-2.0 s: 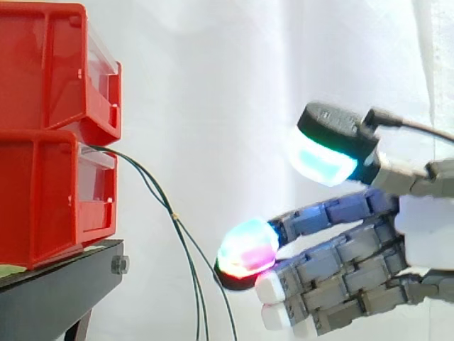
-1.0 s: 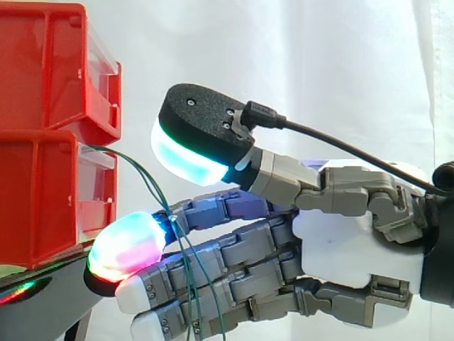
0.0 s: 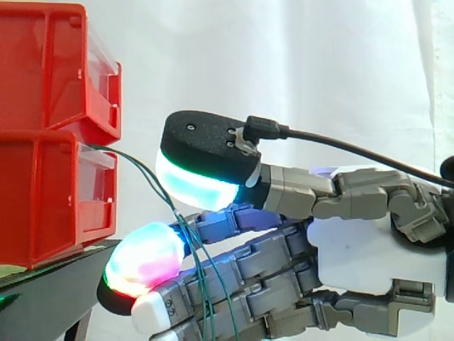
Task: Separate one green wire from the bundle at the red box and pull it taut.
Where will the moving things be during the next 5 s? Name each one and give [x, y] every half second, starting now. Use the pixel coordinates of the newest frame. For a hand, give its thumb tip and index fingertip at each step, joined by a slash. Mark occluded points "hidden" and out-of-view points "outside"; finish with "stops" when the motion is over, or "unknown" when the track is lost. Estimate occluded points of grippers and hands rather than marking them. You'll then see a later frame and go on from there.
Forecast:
bundle of green wires: [183, 224] [205, 215] [227, 202] [253, 175] [272, 156] [273, 158] [281, 149] [275, 165] [266, 183] [268, 184] [273, 187]
five-fingered robot hand: [162, 169]/[115, 269] [177, 147]/[138, 244] [192, 124]/[164, 217] [210, 101]/[192, 182] [228, 109]/[215, 165] [236, 129]/[227, 171] [237, 95]/[234, 159] [242, 101]/[245, 178] [248, 123]/[252, 200] [248, 126]/[250, 199] [240, 112]/[226, 192]

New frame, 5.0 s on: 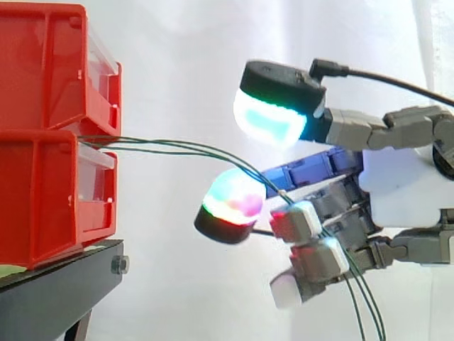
bundle of green wires: [273, 187] [280, 181] [278, 169] [275, 157] [273, 143] [273, 123] [280, 117] [281, 119] [277, 117] [278, 108] [282, 112]
five-fingered robot hand: [240, 112]/[226, 192] [239, 96]/[221, 179] [257, 110]/[248, 182] [275, 125]/[275, 184] [290, 129]/[299, 182] [294, 95]/[312, 158] [297, 92]/[318, 147] [299, 104]/[317, 148] [305, 105]/[317, 146] [316, 90]/[326, 137] [315, 95]/[335, 136]

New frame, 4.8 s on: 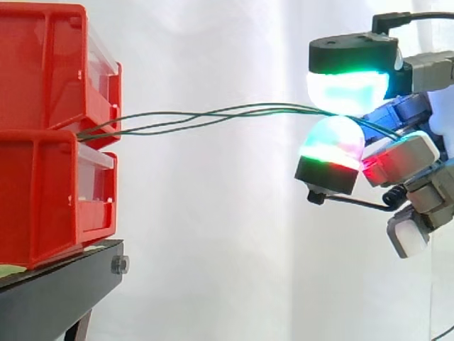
bundle of green wires: [280, 110] [284, 114] [288, 118] [286, 116] [280, 117] [291, 123] [287, 117] [280, 111] [282, 108] [291, 105] [302, 102]
five-fingered robot hand: [314, 93]/[334, 135] [316, 97]/[336, 138] [318, 102]/[337, 142] [322, 93]/[338, 143] [321, 95]/[340, 144] [326, 104]/[340, 144] [325, 83]/[341, 143] [326, 90]/[342, 143] [324, 93]/[343, 137] [331, 88]/[347, 131] [342, 85]/[350, 127]

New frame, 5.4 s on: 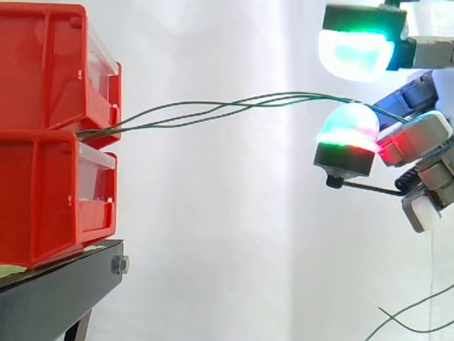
bundle of green wires: [302, 97] [303, 95] [306, 96] [309, 106] [309, 106] [312, 92] [316, 78] [313, 76] [311, 75] [310, 70] [317, 56]
five-fingered robot hand: [327, 56]/[349, 121] [327, 58]/[348, 120] [328, 65]/[347, 119] [331, 86]/[347, 123] [342, 86]/[347, 122] [352, 71]/[352, 104] [362, 56]/[357, 87] [357, 53]/[359, 86] [352, 50]/[361, 85] [348, 42]/[362, 82] [345, 26]/[359, 74]

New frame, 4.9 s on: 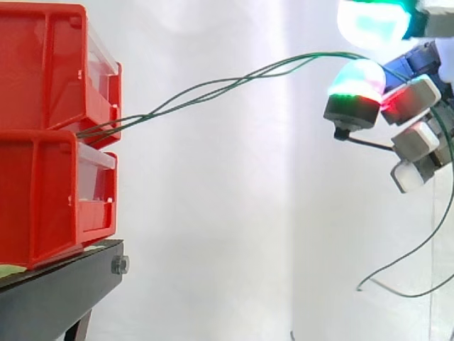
bundle of green wires: [316, 58] [323, 48] [312, 47] [315, 54] [317, 73] [312, 87] [305, 93] [298, 98] [291, 109] [291, 108] [291, 106]
five-fingered robot hand: [346, 25]/[358, 77] [340, 28]/[360, 64] [350, 17]/[360, 67] [353, 29]/[361, 71] [365, 47]/[359, 74] [368, 55]/[356, 84] [363, 57]/[354, 100] [357, 60]/[353, 115] [356, 79]/[347, 134] [353, 99]/[348, 132] [355, 96]/[350, 130]

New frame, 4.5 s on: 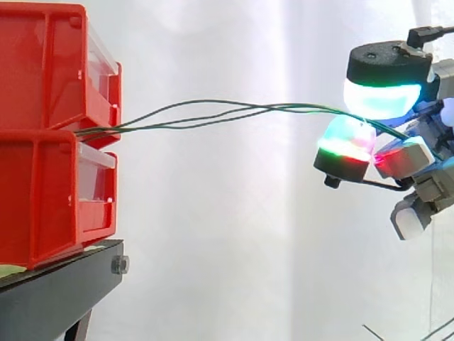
bundle of green wires: [291, 108] [291, 106] [291, 103] [291, 104] [292, 94] [297, 89] [295, 90] [301, 97] [306, 104] [311, 105] [315, 103]
five-fingered robot hand: [353, 99]/[348, 132] [355, 96]/[350, 130] [357, 94]/[353, 128] [356, 90]/[353, 127] [356, 69]/[351, 119] [361, 65]/[350, 112] [356, 74]/[350, 114] [355, 58]/[346, 121] [353, 42]/[343, 128] [343, 39]/[336, 127] [329, 46]/[327, 122]

